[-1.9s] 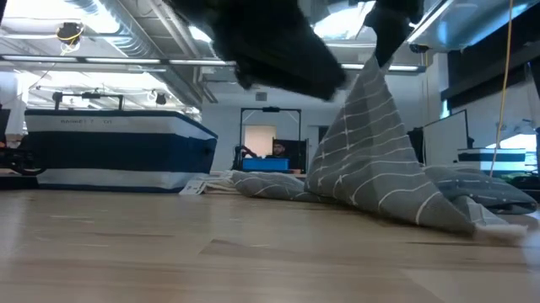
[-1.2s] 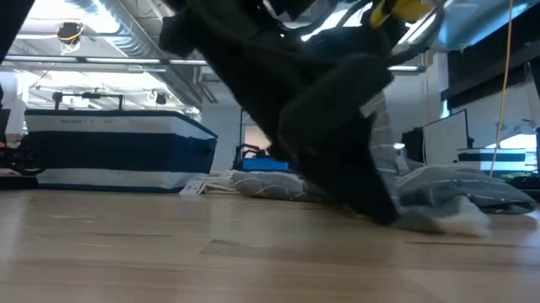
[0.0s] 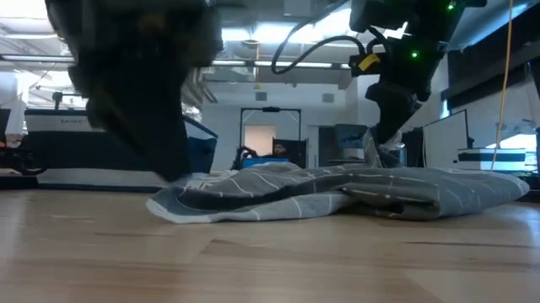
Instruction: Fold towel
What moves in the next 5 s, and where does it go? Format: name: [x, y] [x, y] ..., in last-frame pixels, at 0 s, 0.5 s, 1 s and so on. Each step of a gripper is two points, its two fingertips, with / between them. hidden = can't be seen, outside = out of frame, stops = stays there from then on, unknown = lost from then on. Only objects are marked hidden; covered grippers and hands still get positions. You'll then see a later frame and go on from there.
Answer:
gray checkered towel: [346, 189] [348, 189] [341, 179] [308, 150] [232, 93] [264, 93] [266, 97] [271, 98] [287, 94] [312, 94] [312, 98]
robot's left gripper: [173, 177]/[182, 173] [176, 207]/[186, 207] [184, 222]/[184, 223] [171, 8]/[171, 8] outside outside outside outside outside outside outside
robot's right gripper: [381, 142]/[381, 142] [378, 141]/[378, 141] [375, 139]/[375, 139] [373, 33]/[373, 33] outside outside outside outside outside outside outside

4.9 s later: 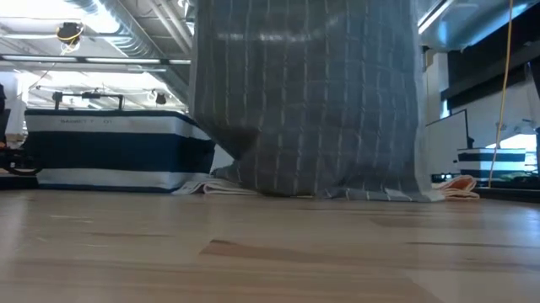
gray checkered towel: [312, 98] [310, 99] [291, 101] [312, 61] [329, 151] [287, 123] [283, 129] [287, 146] [291, 164] [295, 183] [287, 189]
robot's left gripper: outside outside outside outside outside outside outside [211, 13]/[211, 13] [216, 95]/[216, 95] [198, 107]/[200, 106] [180, 98]/[175, 87]
robot's right gripper: outside outside outside outside outside outside outside [390, 53]/[390, 53] [370, 128]/[371, 127] [371, 138]/[376, 135] [383, 123]/[375, 130]

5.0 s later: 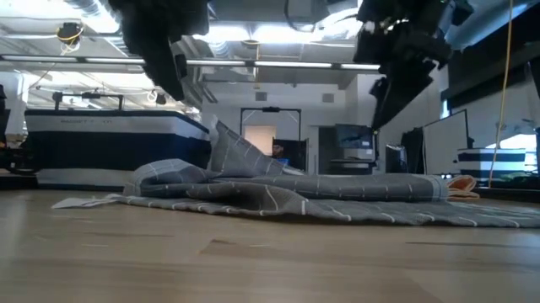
gray checkered towel: [287, 189] [287, 189] [262, 198] [259, 201] [257, 202] [257, 202] [257, 202] [256, 204] [250, 215] [253, 229] [253, 230]
robot's left gripper: [180, 98]/[175, 87] [159, 213]/[166, 211] outside [74, 211]/[90, 183] [180, 164]/[204, 138] [215, 156]/[236, 132] [225, 148]/[245, 124] [180, 143]/[214, 105] outside outside [128, 219]/[123, 215]
robot's right gripper: [383, 123]/[375, 130] [383, 163]/[374, 163] [386, 185]/[385, 177] [387, 191]/[387, 185] [388, 191]/[387, 185] [387, 191]/[387, 185] [387, 191]/[387, 185] [387, 190]/[386, 185] [386, 190]/[386, 185] [356, 166]/[357, 165] [361, 175]/[360, 174]

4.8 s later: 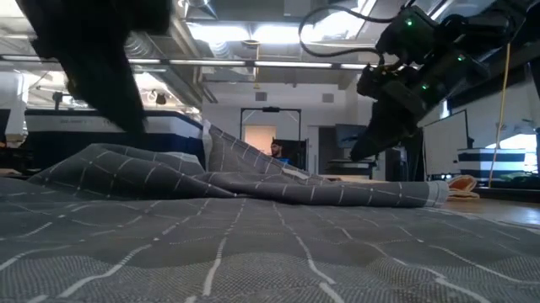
robot's left gripper: [135, 133]/[133, 122] [61, 274]/[33, 267] [67, 172]/[45, 136] [240, 96]/[246, 88] [227, 131]/[231, 129] [215, 148]/[217, 147] [225, 144]/[227, 144] [222, 151]/[223, 150] [228, 116]/[228, 116] [236, 84]/[236, 84] [231, 85]/[231, 85]
robot's right gripper: [350, 154]/[351, 159] [366, 189]/[365, 178] [357, 126]/[355, 122] [409, 147]/[404, 148] [399, 145]/[394, 145] [399, 145]/[394, 145] [399, 145]/[394, 145] [399, 145]/[393, 145] [379, 115]/[378, 110] [374, 152]/[372, 147] [395, 172]/[388, 166]

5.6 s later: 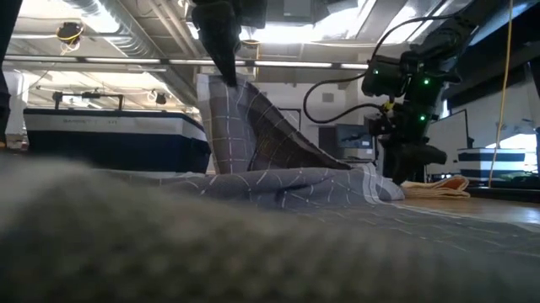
gray checkered towel: [255, 221] [256, 220] [281, 201] [292, 185] [296, 174] [300, 160] [304, 149] [300, 144] [283, 165] [265, 213] [262, 223]
navy and white striped basket: [116, 151] [116, 151] [116, 151] [117, 151] [118, 150] [122, 150] [124, 150] stops
robot's left gripper: [232, 85]/[232, 85] [232, 85]/[232, 85] [241, 52]/[241, 52] [227, 67]/[227, 67] [220, 56]/[220, 56] [188, 34]/[188, 34] [191, 16]/[191, 16] [111, 29]/[110, 29] [26, 84]/[26, 84] outside [122, 126]/[117, 114]
robot's right gripper: [394, 186]/[386, 177] [384, 176]/[384, 175] [366, 72]/[366, 72] [378, 84]/[378, 84] [391, 62]/[391, 62] [432, 41]/[432, 42] [491, 62]/[490, 63] outside outside outside outside/[537, 115]

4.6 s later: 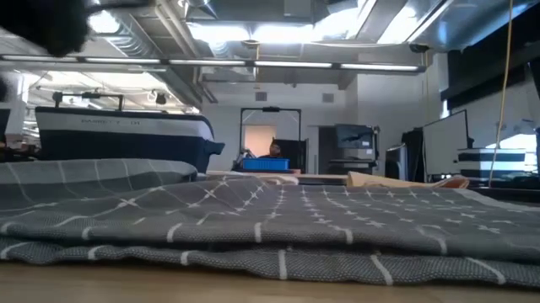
gray checkered towel: [262, 223] [262, 223] [262, 237] [262, 237] [260, 237] [258, 237] [259, 237] [262, 237] stops
robot's left gripper: outside [146, 150]/[147, 148] [93, 210]/[85, 202] [196, 138]/[197, 142] [69, 149]/[61, 159] [116, 137]/[113, 138] outside outside outside outside outside
robot's right gripper: outside [473, 118]/[445, 123] outside outside/[531, 222] outside/[536, 236] outside/[521, 234] outside/[509, 172] [417, 194]/[408, 182] [407, 208]/[406, 198] [490, 122]/[464, 128] outside

